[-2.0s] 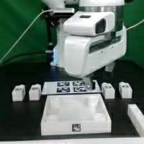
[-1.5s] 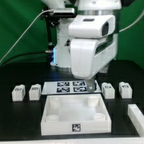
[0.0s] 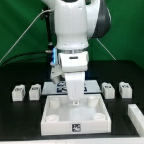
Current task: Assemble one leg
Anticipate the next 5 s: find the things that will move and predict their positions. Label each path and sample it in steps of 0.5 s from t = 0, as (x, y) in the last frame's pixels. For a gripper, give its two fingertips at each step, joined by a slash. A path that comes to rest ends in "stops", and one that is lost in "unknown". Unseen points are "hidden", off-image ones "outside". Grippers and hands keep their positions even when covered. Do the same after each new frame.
white square tabletop: (76, 114) (77, 115) (78, 117) (87, 119) (99, 123) (104, 124) stops
gripper: (76, 104)/(75, 98) (75, 102)/(75, 101) (76, 102)/(76, 101) (96, 109)/(96, 108) (100, 110)/(99, 109) (100, 114)/(98, 106) (100, 116)/(97, 104) (99, 115)/(97, 104) (111, 93)/(117, 85) (116, 92)/(132, 86) (129, 88)/outside

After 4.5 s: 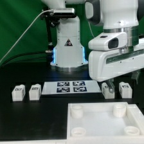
white table leg with tags: (126, 90) (126, 90) (126, 90) (126, 90) (126, 90) (126, 90) (127, 90) (129, 90) (129, 90) (124, 72) (124, 64)
gripper: (116, 92)/(132, 86) (129, 88)/outside (125, 86)/outside (121, 87)/(142, 87) (121, 88)/(142, 88) (120, 89)/(140, 89) (122, 89)/(137, 90) (125, 89)/(134, 90) (125, 89)/(134, 90) (120, 72)/(131, 71) (119, 61)/(130, 60)

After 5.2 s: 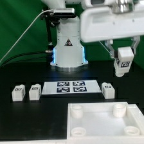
white table leg with tags: (124, 61) (125, 60) (121, 73) (130, 97) (134, 108) (134, 112) (133, 116) stops
gripper: (118, 58)/(130, 56) (117, 52)/(131, 50) (114, 60)/(127, 59) (123, 86)/(138, 84) (127, 102)/(141, 99) (126, 104)/(139, 102) (125, 108)/(139, 106) (118, 111)/(143, 108) (115, 112)/outside (118, 107)/outside (114, 105)/outside

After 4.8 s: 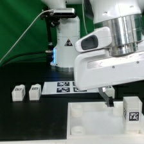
white table leg with tags: (133, 117) (134, 117) (135, 117) (133, 117) (130, 118) (131, 118) (132, 118) (131, 118) (130, 118) (130, 118) (133, 118)
gripper: (115, 106)/outside (121, 109)/outside (129, 109)/outside (127, 109)/(143, 108) (127, 108)/(137, 112) (129, 108)/(138, 114) (119, 110)/outside (113, 114)/outside (122, 112)/(137, 111) (124, 110)/(133, 114) (130, 106)/(138, 114)

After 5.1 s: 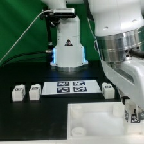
gripper: (129, 105)/(140, 116) (120, 108)/outside (120, 111)/outside (126, 109)/(141, 111) (132, 107)/(138, 114) (129, 107)/(143, 119) (121, 110)/outside (115, 115)/outside (125, 113)/(139, 115) (128, 111)/(133, 118) (130, 110)/(131, 117)

